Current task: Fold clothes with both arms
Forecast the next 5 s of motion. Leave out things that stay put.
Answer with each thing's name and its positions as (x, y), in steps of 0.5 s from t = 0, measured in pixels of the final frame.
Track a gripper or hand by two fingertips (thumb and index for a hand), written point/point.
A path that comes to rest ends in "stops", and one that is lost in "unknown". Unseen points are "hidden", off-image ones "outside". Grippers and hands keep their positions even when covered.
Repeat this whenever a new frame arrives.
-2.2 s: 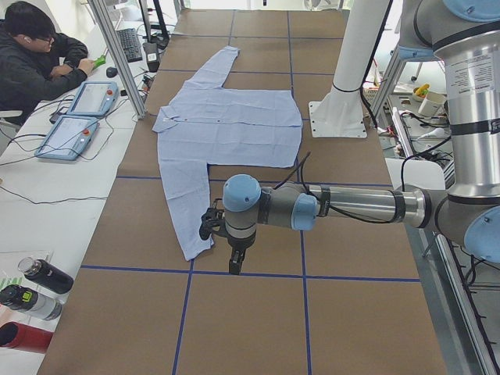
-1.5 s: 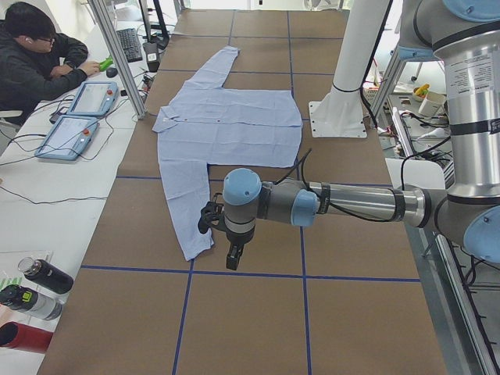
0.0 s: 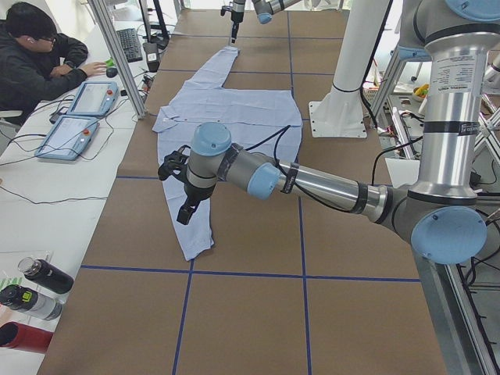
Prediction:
hand on the right: (101, 63)/(107, 65) (101, 64)/(107, 65) (100, 64)/(107, 66) (100, 65)/(106, 66) (100, 65)/(106, 66) (100, 65)/(106, 66) (97, 66)/(104, 67) (91, 67)/(99, 70) (85, 69)/(94, 72) (68, 72)/(74, 74) (52, 75)/(56, 78)
robot's right gripper: (233, 44)/(235, 40) (235, 47)/(236, 43) (237, 50)/(238, 46) (238, 52)/(239, 47) (238, 52)/(239, 49) (236, 52)/(237, 52) (223, 55)/(223, 55) (210, 73)/(210, 73) (204, 97)/(204, 97) (206, 113)/(206, 113) (208, 122)/(208, 122)

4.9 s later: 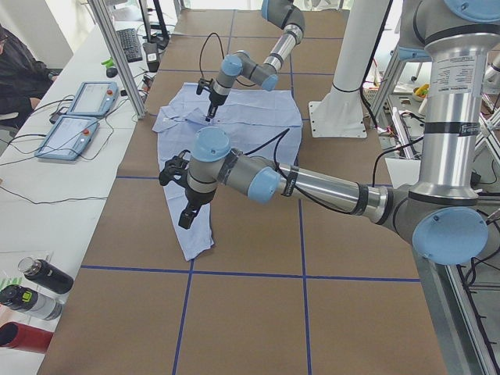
hand on the left: outside outside outside (20, 119)/(25, 123) (24, 114)/(29, 117) (28, 110)/(33, 112) (29, 109)/(35, 111) stops
hand on the right: (54, 73)/(58, 77) (47, 82)/(52, 84) (40, 90)/(46, 92) (33, 99)/(39, 100) (38, 101)/(45, 102) (42, 101)/(49, 103) (40, 99)/(47, 101) (39, 97)/(44, 99) stops
robot's right gripper: (207, 120)/(208, 120) (209, 127)/(210, 126) (209, 132)/(210, 128) (209, 135)/(211, 123) (200, 128)/(203, 117) (202, 128)/(205, 119) (205, 135)/(209, 126) (203, 140)/(207, 131) (204, 142)/(208, 133) (211, 148)/(214, 139) (199, 128)/(202, 117)

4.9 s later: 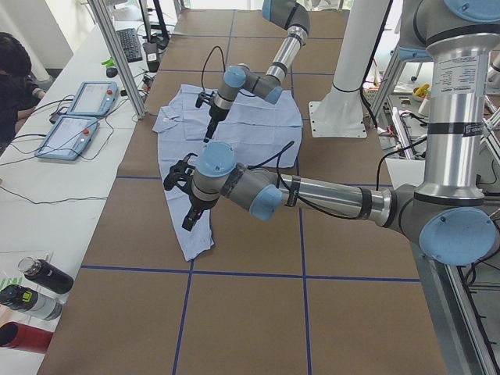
light blue striped shirt: (218, 146) (218, 146) (218, 146) (218, 146) (218, 146) (218, 145) (218, 145) (219, 144) (220, 138) (221, 133) (225, 130)
hand on the left: (31, 108)/(36, 109) (31, 108)/(36, 109) (31, 108)/(36, 109) (31, 108)/(36, 109) (31, 108)/(36, 109) (31, 108)/(36, 110) (31, 108)/(36, 110) (31, 109)/(36, 110) (28, 113)/(33, 114) (26, 116)/(30, 118) (26, 116)/(30, 117)
robot's left gripper: (189, 226)/(204, 203) (175, 240)/(191, 217) (170, 255)/(183, 231) (182, 257)/(190, 233) (191, 255)/(196, 233) (197, 256)/(201, 237) (201, 251)/(203, 239) (205, 231)/(205, 230) (194, 194)/(195, 193) (186, 137)/(186, 136) (203, 104)/(203, 104)
robot's right gripper: (202, 137)/(206, 125) (191, 101)/(193, 89) (189, 58)/(188, 48) (200, 29)/(197, 21) (206, 25)/(203, 18) stops

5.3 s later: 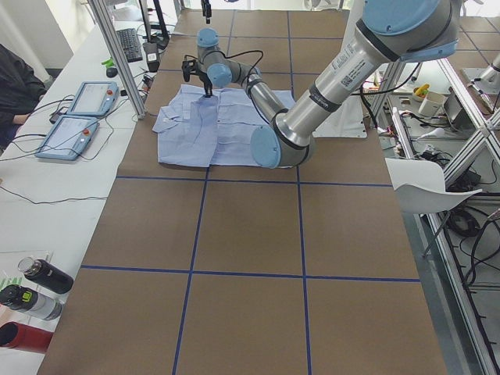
robot's left gripper: (209, 95)/(209, 94) (218, 94)/(218, 93) (231, 99)/(231, 98) (241, 97)/(241, 90) (247, 95)/(247, 80) (250, 104)/(251, 89) (249, 120)/(254, 105) (256, 135)/(260, 119) (272, 146)/(273, 128) (285, 157)/(285, 139) (285, 165)/(286, 150)
robot's right gripper: (209, 24)/(205, 17) (209, 25)/(206, 18) (209, 25)/(206, 18) (209, 25)/(206, 18) (212, 29)/(210, 22) (230, 40)/(230, 33) (253, 50)/(253, 43) (272, 56)/(273, 49) (283, 65)/(285, 57) (290, 70)/(291, 62) (290, 70)/(291, 63)

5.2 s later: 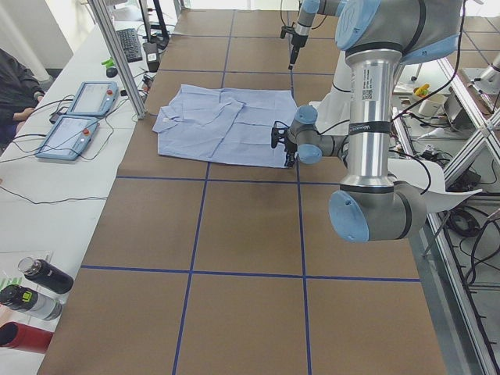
hand on the left: (30, 109)/(35, 110) (31, 106)/(37, 106) (31, 106)/(36, 103) (31, 105)/(35, 100) (33, 102)/(39, 97) (33, 102)/(40, 99) (31, 105)/(38, 104) (30, 109)/(35, 110) stops
robot's left gripper: (286, 166)/(286, 151) (286, 167)/(286, 157) (286, 168)/(286, 159) (286, 169)/(286, 161) (288, 165)/(288, 164) (289, 163)/(289, 163) (289, 160)/(289, 159) stops
robot's right gripper: (290, 70)/(291, 63) (290, 70)/(291, 63) (289, 70)/(291, 62) (289, 70)/(291, 63) (290, 70)/(291, 62) (290, 74)/(291, 67) (286, 81)/(288, 76) (283, 87)/(285, 84) (286, 92)/(287, 89) stops

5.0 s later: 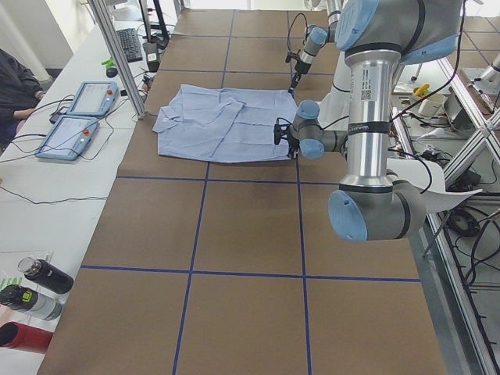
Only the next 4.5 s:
light blue striped shirt: (227, 125) (229, 123) (231, 120) (233, 118) (235, 119) (237, 119) (235, 120) (230, 120) (227, 120) (225, 120)
robot's left gripper: (289, 156)/(289, 156) (289, 156)/(289, 155) (290, 150)/(290, 150) (304, 123)/(304, 122) (316, 106)/(316, 106) (296, 110)/(296, 110) (252, 112)/(252, 111) (221, 124)/(221, 123) (205, 139)/(205, 139) (199, 143)/(199, 143)
robot's right gripper: (289, 94)/(289, 92) (289, 93)/(289, 93) (289, 90)/(289, 90) (297, 74)/(297, 74) (303, 55)/(303, 55) (281, 54)/(281, 54) (253, 53)/(253, 53) (233, 59)/(234, 59) (218, 73)/(218, 73) (208, 74)/(208, 74)

